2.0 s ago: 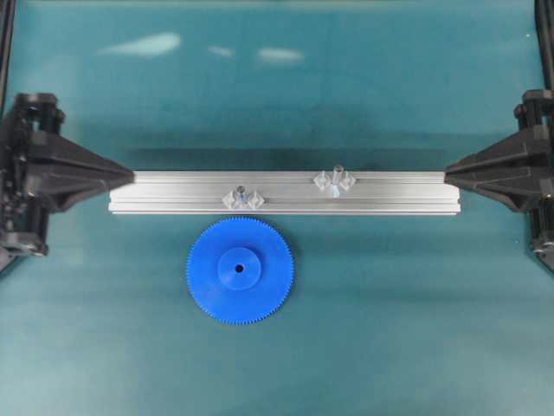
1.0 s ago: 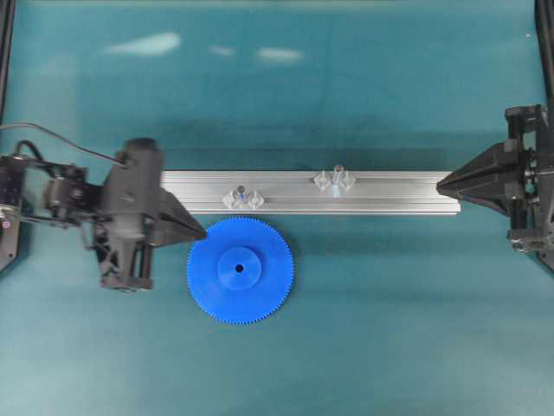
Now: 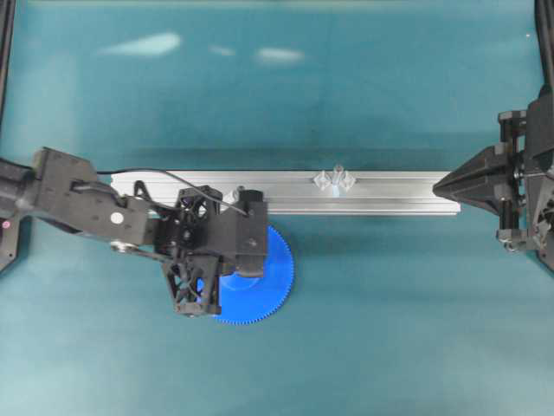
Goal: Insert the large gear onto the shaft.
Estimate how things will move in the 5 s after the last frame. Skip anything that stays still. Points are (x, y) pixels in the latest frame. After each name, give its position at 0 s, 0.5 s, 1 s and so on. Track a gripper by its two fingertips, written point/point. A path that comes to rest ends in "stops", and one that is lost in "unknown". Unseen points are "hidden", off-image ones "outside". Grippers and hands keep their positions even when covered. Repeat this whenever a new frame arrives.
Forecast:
large blue gear: (240, 270) (240, 270) (240, 270) (240, 270) (240, 270) (240, 270) (240, 270) (240, 270) (239, 270) (242, 265) (259, 245)
left gripper: (234, 243)/(232, 263) (239, 242)/(235, 274) (242, 242)/(237, 285) (242, 243)/(236, 294) (241, 244)/(235, 297) (242, 243)/(236, 296) (242, 243)/(236, 295) (242, 246)/(236, 292) (242, 247)/(236, 290) (244, 243)/(240, 284) (260, 222)/(257, 265)
right gripper: (433, 187)/(433, 192) (434, 187)/(434, 192) (436, 188)/(436, 192) (441, 188)/(441, 193) (446, 188)/(446, 192) stops

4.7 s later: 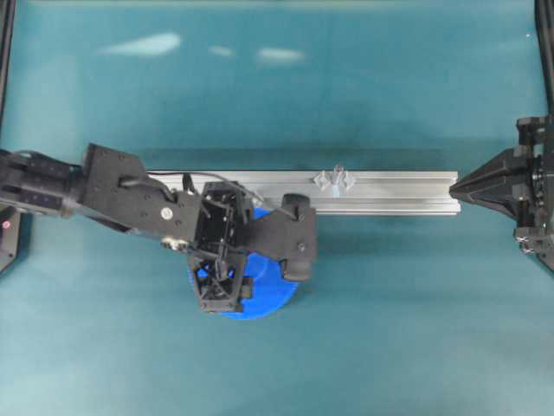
large blue gear: (243, 263) (269, 235) (296, 207) (324, 178) (341, 164) (351, 161) (347, 166) (342, 169) stops
left gripper: (246, 240)/(241, 282) (269, 211)/(267, 255) (297, 182)/(296, 226) (324, 153)/(325, 197) (341, 139)/(343, 184) (351, 136)/(353, 180) (347, 141)/(349, 185) (343, 145)/(344, 187) stops

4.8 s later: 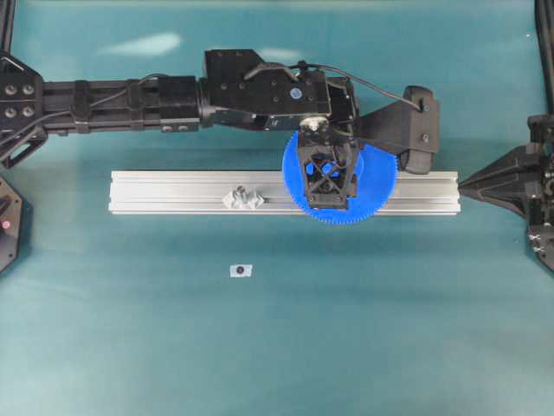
left gripper: (340, 142)/(342, 185) (340, 142)/(342, 185) (339, 142)/(343, 185) (345, 139)/(351, 187) (349, 138)/(354, 189) (351, 137)/(357, 189) (347, 134)/(355, 187) (337, 132)/(346, 185) (320, 137)/(330, 189) (313, 141)/(324, 193) (305, 144)/(315, 197)

